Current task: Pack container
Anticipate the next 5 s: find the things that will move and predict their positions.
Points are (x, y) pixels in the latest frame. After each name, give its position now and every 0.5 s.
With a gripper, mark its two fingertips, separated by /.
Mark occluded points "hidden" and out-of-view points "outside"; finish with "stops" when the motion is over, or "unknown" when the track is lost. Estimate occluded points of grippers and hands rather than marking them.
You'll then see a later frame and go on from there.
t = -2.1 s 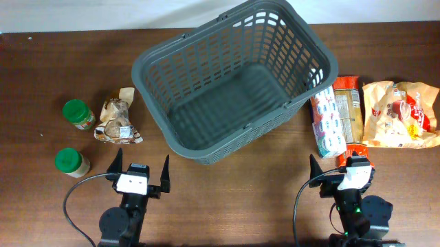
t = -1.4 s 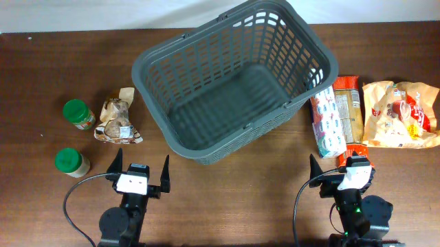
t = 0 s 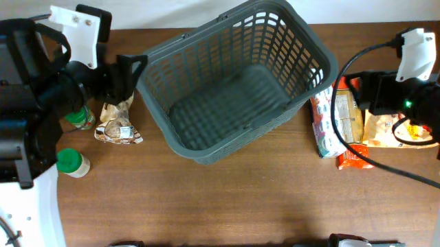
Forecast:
grey plastic basket: (234, 81) (234, 81) (234, 76) (235, 69) (245, 67) (242, 67) (227, 67) (219, 67) stops
yellow coffee mix bag: (401, 115) (401, 115) (401, 115) (401, 115) (401, 115) (401, 115) (401, 115) (401, 115) (401, 115) (403, 115) (408, 96)
robot's left gripper: (119, 53)/(141, 59) (214, 134)/(214, 134) (226, 164)/(226, 164) (193, 140)/(193, 140) (170, 123)/(171, 124) (88, 108)/(92, 107) (88, 108)/(92, 107) (81, 110)/(99, 105) (78, 118)/(103, 111) (95, 114)/(120, 108) (89, 111)/(135, 101)
robot's right gripper: (350, 78)/(374, 76) (323, 61)/(323, 61) (308, 69)/(308, 69) (309, 87)/(309, 87) (320, 59)/(320, 59) (359, 54)/(359, 54) (310, 49)/(310, 49) (349, 76)/(369, 80) (388, 93)/(422, 107) (386, 117)/(402, 121) (394, 116)/(396, 116)

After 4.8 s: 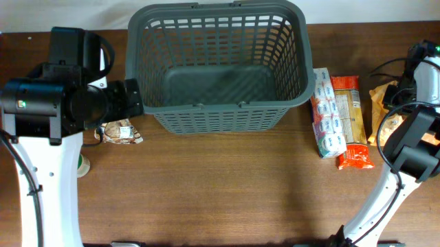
yellow coffee mix bag: (406, 115) (412, 68) (297, 47) (240, 64) (228, 76) (220, 80) stops
orange spaghetti packet: (351, 122) (351, 122) (351, 122) (351, 122) (351, 122) (350, 122) (349, 123) (349, 123) (353, 115) (357, 77) (361, 40)
Kleenex tissue multipack: (327, 113) (327, 113) (327, 113) (327, 113) (327, 113) (325, 114) (318, 116) (313, 117) stops
robot's right gripper: (394, 118)/(396, 119) (416, 71)/(418, 72) (280, 24)/(282, 22) (240, 80)/(252, 71) (390, 20)/outside (348, 97)/(379, 107) (337, 108)/(366, 117) (324, 113)/(353, 120) (343, 118)/(368, 127) (351, 128)/(352, 128) (359, 36)/(360, 36)

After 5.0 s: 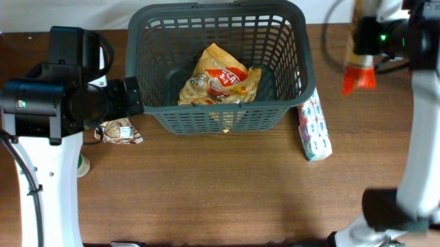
orange spaghetti packet: (362, 38) (287, 51) (249, 65) (221, 75) (221, 75) (221, 75) (221, 75) (221, 75) (221, 79) stops
Kleenex tissue multipack: (312, 117) (312, 117) (312, 117) (312, 117) (313, 116) (324, 107) (318, 56) (206, 39) (219, 55) stops
robot's left gripper: (89, 109)/(135, 99) (89, 109)/(135, 99) (89, 109)/(135, 99) (89, 109)/(135, 99) (89, 109)/(135, 99) (89, 109)/(135, 99) (89, 109)/(135, 99) (89, 109)/(135, 99) (89, 109)/(135, 99) (89, 108)/(135, 98) (54, 102)/(99, 87)
robot's right gripper: (354, 30)/(356, 30) (233, 54)/(233, 53) (231, 73)/(244, 45) (389, 28)/(435, 18) (319, 102)/(340, 106) (313, 128)/(315, 129) (362, 27)/(365, 27) (232, 46)/(233, 44) (231, 61)/(247, 31) (422, 39)/outside outside

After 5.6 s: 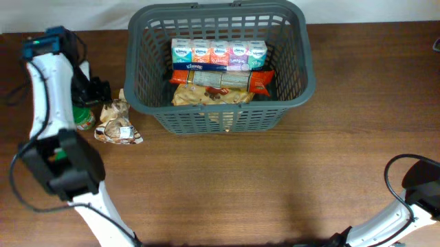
small brown snack pouch: (118, 118) (116, 124) (139, 106) (201, 64) (258, 92) stops
robot's left gripper: (79, 115)/(110, 107) (110, 126)/(128, 123) (97, 77)/(97, 77) outside (264, 81)/(264, 81) (216, 17)/(240, 52) (44, 95)/(82, 82) (68, 119)/(98, 106) (69, 121)/(99, 109) (73, 126)/(101, 116) (78, 126)/(96, 119)

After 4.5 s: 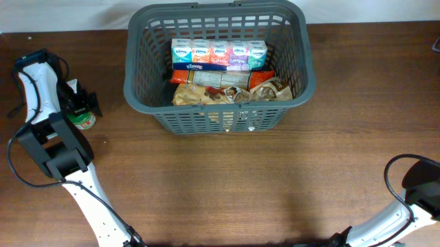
green-lidded jar with colourful label: (79, 115) (77, 108) (75, 68) (140, 10) hidden hidden (184, 110) stops
robot's left gripper: (73, 126)/(101, 116) (78, 126)/(96, 119) (48, 59)/(71, 54) (142, 13)/(167, 31) (174, 66)/(190, 79) (169, 98)/(192, 115) (119, 27)/(161, 41) (35, 105)/(71, 87) (48, 148)/(82, 132) (60, 173)/(91, 155) (68, 178)/(96, 160)

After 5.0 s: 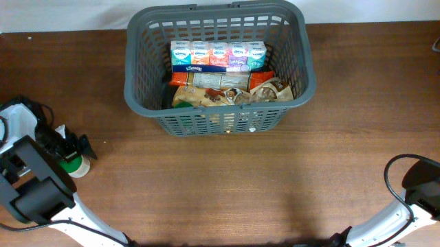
green-lidded white jar: (72, 163) (74, 163) (67, 133) (136, 59) hidden hidden hidden hidden hidden hidden (176, 96)
robot's left gripper: (68, 178)/(96, 160) (72, 174)/(87, 165) (64, 134)/(79, 125) (94, 6)/(119, 18) (178, 67)/(192, 80) (171, 94)/(185, 104) (168, 100)/(182, 111) (159, 82)/(189, 102) (71, 37)/(119, 40) (3, 75)/(47, 56) (3, 74)/(47, 55)
robot's right gripper: outside outside outside outside outside outside outside outside outside outside (388, 57)/(429, 69)

